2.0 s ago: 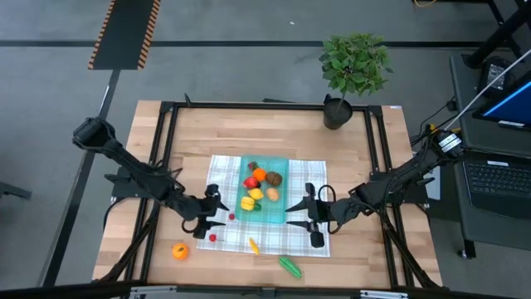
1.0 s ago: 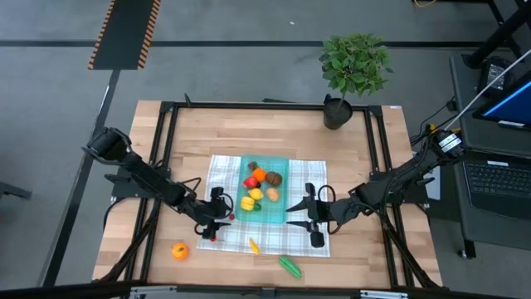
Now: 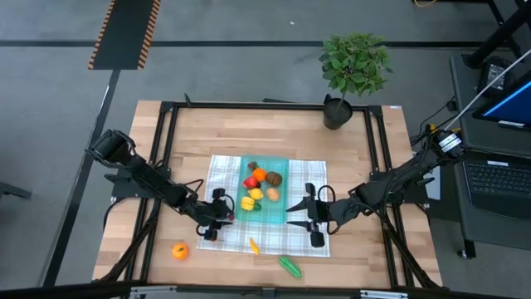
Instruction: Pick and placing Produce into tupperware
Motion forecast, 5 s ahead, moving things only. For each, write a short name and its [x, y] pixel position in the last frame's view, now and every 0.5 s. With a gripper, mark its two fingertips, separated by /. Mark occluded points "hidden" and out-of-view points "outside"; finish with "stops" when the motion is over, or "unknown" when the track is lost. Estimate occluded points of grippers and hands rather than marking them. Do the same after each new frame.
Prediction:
small red raspberry: [231, 217] [231, 217] [231, 217] [227, 216] [219, 206] [215, 202] [214, 200] [226, 202] [240, 205] [253, 207] [258, 206]
robot's left gripper: [234, 214]/[233, 223] [234, 215]/[234, 220] [235, 215]/[234, 219] [229, 216]/[228, 219] [221, 204]/[220, 207] [218, 201]/[217, 205] [217, 198]/[215, 202] [222, 195]/[221, 199] [239, 201]/[238, 204] [257, 207]/[255, 210] [260, 204]/[259, 207]

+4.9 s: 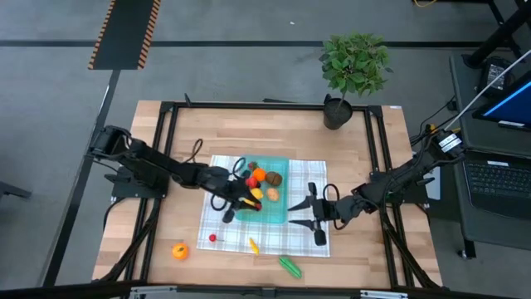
small red raspberry: [258, 206] [256, 204] [256, 203] [265, 204] [271, 204] stops
robot's left gripper: [261, 205]/[259, 209] [257, 202]/[256, 205] [255, 203]/[254, 207] [260, 202]/[257, 210] [250, 204]/[246, 214] [233, 208]/[229, 219] [225, 219]/[220, 230] [216, 229]/[211, 240] stops
robot's right gripper: [289, 221]/[288, 211] [289, 222]/[288, 211] [289, 222]/[288, 211] [289, 222]/[288, 212] [295, 226]/[294, 216] [309, 244]/[308, 235] [296, 266]/[298, 256] [286, 279]/[290, 269] [287, 284]/[289, 274] [287, 281]/[290, 271] [284, 276]/[288, 266]

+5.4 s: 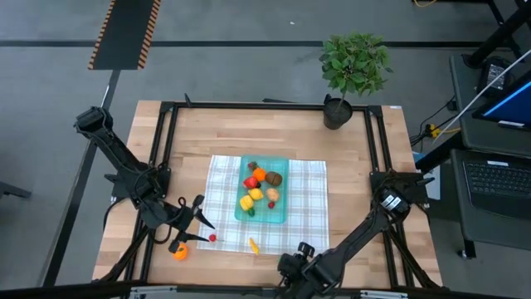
robot's right gripper: [285, 275]/[289, 266] [286, 275]/[289, 266] [280, 282]/[283, 273] [285, 287]/[288, 272] [282, 290]/[285, 275] [283, 285]/[286, 270] [288, 277]/[292, 262] [294, 270]/[298, 256] stops

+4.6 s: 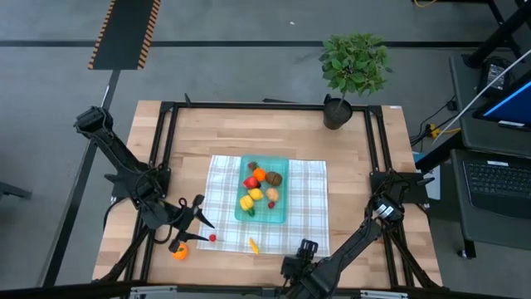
green cucumber: hidden hidden hidden hidden hidden hidden [289, 253] [287, 236] [269, 236] [252, 235] [241, 229]
robot's right gripper: [294, 270]/[297, 256] [293, 272]/[297, 258] [296, 275]/[300, 261] [296, 271]/[298, 265] [294, 274]/[296, 267] [289, 264]/[291, 257] [289, 252]/[291, 245] [288, 236]/[290, 228] [265, 237]/[266, 229] [244, 239]/[246, 232] [236, 231]/[237, 224]

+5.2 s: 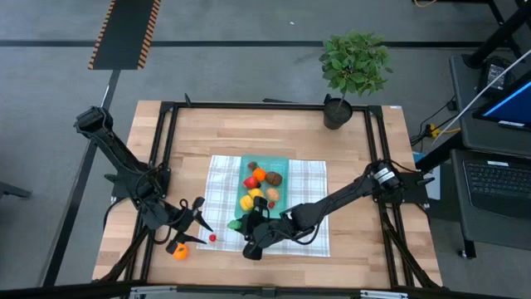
green cucumber: [241, 226] [243, 219] [265, 213] [273, 202] [279, 195] [278, 198] [277, 201] [276, 205] [274, 210] [272, 213] [266, 214]
robot's right gripper: [236, 228]/[237, 221] [238, 222]/[240, 215] [257, 214]/[259, 208] [269, 205]/[271, 199] [271, 194]/[274, 188] [270, 200]/[273, 194] [274, 203]/[277, 197] [267, 208]/[270, 202] [267, 214]/[268, 208] [267, 217]/[267, 209] [261, 219]/[263, 208]

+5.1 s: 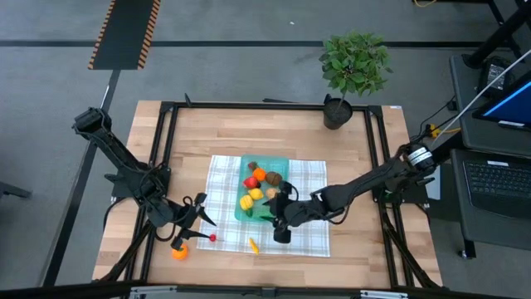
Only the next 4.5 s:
robot's right gripper: [262, 218]/[263, 207] [272, 221]/[275, 209] [281, 221]/[282, 213] [297, 209]/[297, 203] stops

